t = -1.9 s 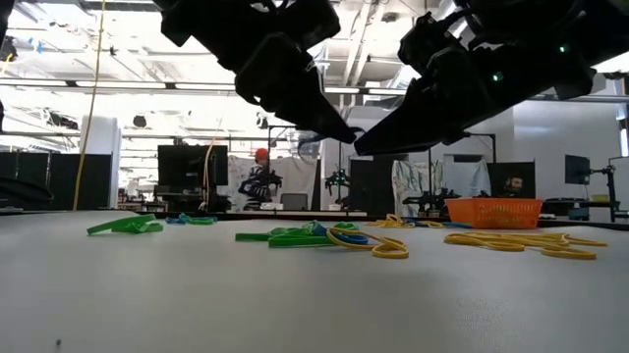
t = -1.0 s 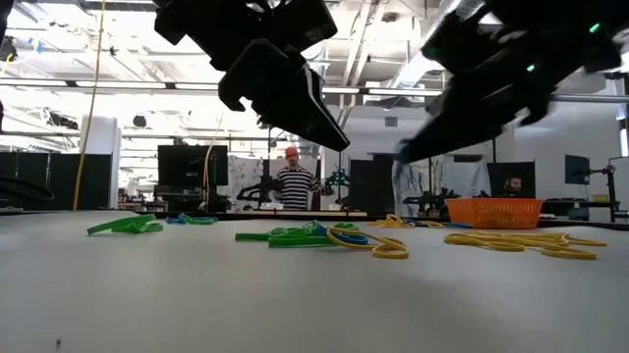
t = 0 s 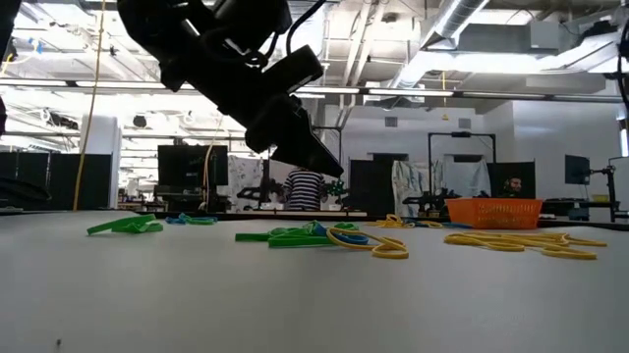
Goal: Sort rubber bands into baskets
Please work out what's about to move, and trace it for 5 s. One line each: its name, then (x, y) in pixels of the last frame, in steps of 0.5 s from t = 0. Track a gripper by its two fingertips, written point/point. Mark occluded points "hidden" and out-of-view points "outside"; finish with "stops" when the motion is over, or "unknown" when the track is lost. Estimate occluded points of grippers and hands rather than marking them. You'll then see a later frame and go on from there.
robot's left gripper: (339, 167)/(341, 173) (356, 141)/(361, 146) (360, 133)/(365, 137) (358, 137)/(363, 142) (354, 144)/(358, 149) (322, 180)/(327, 188) (289, 199)/(295, 209) (253, 187)/(263, 191) (206, 204)/(219, 207) (205, 213)/(218, 215) (213, 224)/(215, 224)
robot's right gripper: outside outside outside outside outside (609, 92)/(578, 122) (442, 144)/(441, 144) (385, 201)/(387, 199) (374, 175)/(376, 177) (372, 169)/(374, 170) (369, 165)/(371, 167)

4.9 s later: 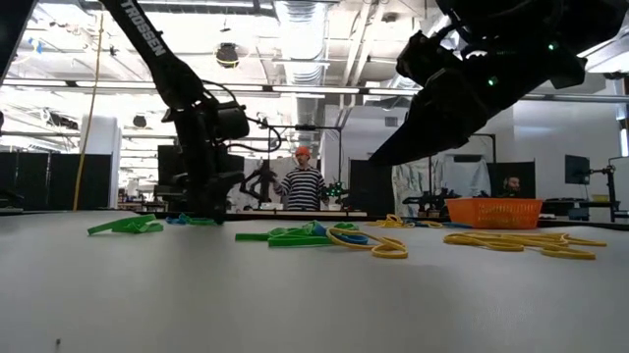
blue rubber band: (206, 220) (237, 191) (289, 140) (309, 96) (317, 78) (319, 77) (321, 76) (339, 92) (369, 119) (399, 146) (453, 168)
robot's left gripper: (212, 223)/(219, 224) (236, 202)/(236, 202) (297, 123)/(297, 123) (318, 66)/(318, 66) (326, 43)/(326, 43) (330, 36)/(330, 36) (330, 36)/(330, 36) (324, 88)/(321, 81) (305, 129)/(303, 121) (313, 139)/(309, 129) (320, 85)/(309, 69)
robot's right gripper: (370, 164)/(372, 167) (368, 167)/(371, 168) (344, 146)/(351, 147) (332, 117)/(336, 121) (327, 89)/(328, 96) (326, 69)/(324, 76) (323, 73)/(323, 73) (331, 115)/(331, 115) (354, 153)/(354, 153) (403, 145)/(403, 145) (465, 167)/(466, 167)

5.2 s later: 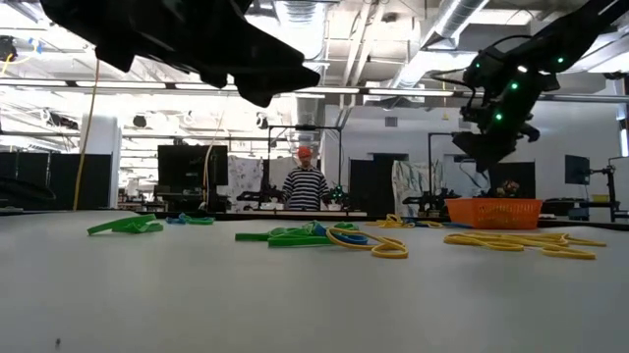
blue rubber band: (475, 176) (494, 136) (512, 96) (524, 72) hidden hidden hidden hidden hidden hidden hidden
robot's left gripper: (318, 79)/(303, 63) (316, 81)/(302, 65) (315, 90)/(301, 77) (317, 97)/(306, 86) (321, 100)/(312, 90) (325, 94)/(317, 84) (326, 94)/(320, 85) (326, 95)/(319, 87) (326, 96)/(319, 87) (325, 100)/(321, 94) (311, 132)/(317, 131)
robot's right gripper: (478, 171)/(479, 171) (463, 173)/(463, 173) (488, 143)/(488, 143) (598, 75)/(597, 76) outside outside outside outside outside outside outside

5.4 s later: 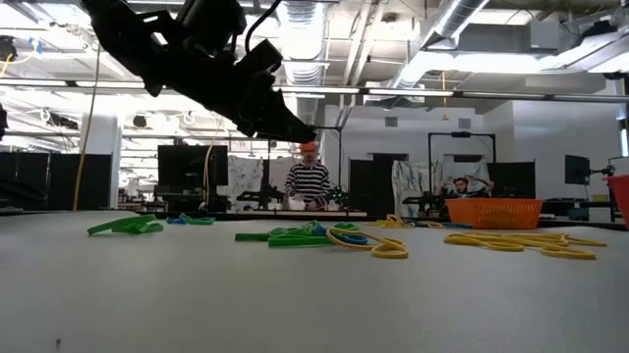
robot's left gripper: (309, 140)/(315, 138) (310, 140)/(315, 138) (310, 140)/(314, 139) (311, 140)/(315, 138) (312, 140)/(315, 138) (306, 143)/(311, 143) (254, 161)/(262, 162) (208, 182)/(217, 183) (196, 185)/(208, 184) (208, 204)/(220, 205) (200, 219)/(213, 220)
robot's right gripper: outside outside outside outside outside outside (486, 66)/(470, 73) (405, 90)/(394, 93) (378, 85)/(371, 90) (374, 77)/(366, 83) (383, 89)/(375, 94)

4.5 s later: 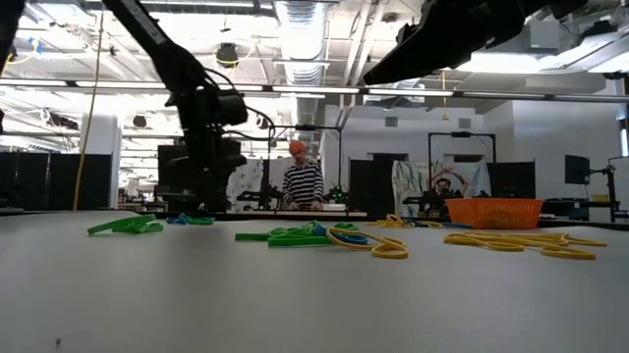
blue rubber band: (197, 219) (197, 219) (198, 219) (203, 215) (277, 164) (333, 118) (377, 69) (404, 38) (404, 34) (430, 54) (497, 109)
robot's left gripper: (208, 204)/(220, 205) (200, 219)/(213, 220) (207, 220)/(210, 220) (223, 208)/(223, 208) (293, 153)/(293, 153) (345, 109)/(345, 109) (394, 32)/(394, 32) outside outside outside (406, 6)/outside
robot's right gripper: (374, 77)/(366, 83) (383, 89)/(375, 94) (385, 90)/(376, 95) (385, 91)/(376, 95) (399, 115)/(389, 117) (421, 130)/(409, 132) (447, 94)/(427, 103) (428, 71)/(411, 79) (421, 51)/(406, 60) (415, 59)/(415, 59) (468, 97)/(468, 97)

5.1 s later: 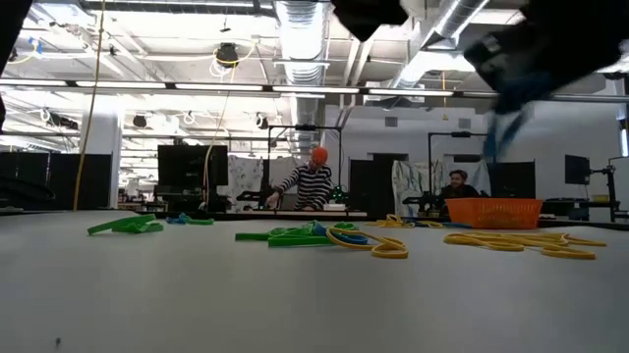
robot's left gripper: (397, 18)/outside (375, 125)/(356, 113) (382, 148)/(366, 141) (384, 146)/(368, 141) (384, 146)/(368, 141) (384, 146)/(368, 140) (384, 146)/(368, 140) (384, 146)/(368, 141) (376, 160)/(366, 161) (322, 170)/(322, 171) (270, 186)/(272, 187)
robot's right gripper: (501, 112)/(501, 113) outside outside outside outside outside outside outside outside outside/(598, 103) (543, 134)/(518, 129)

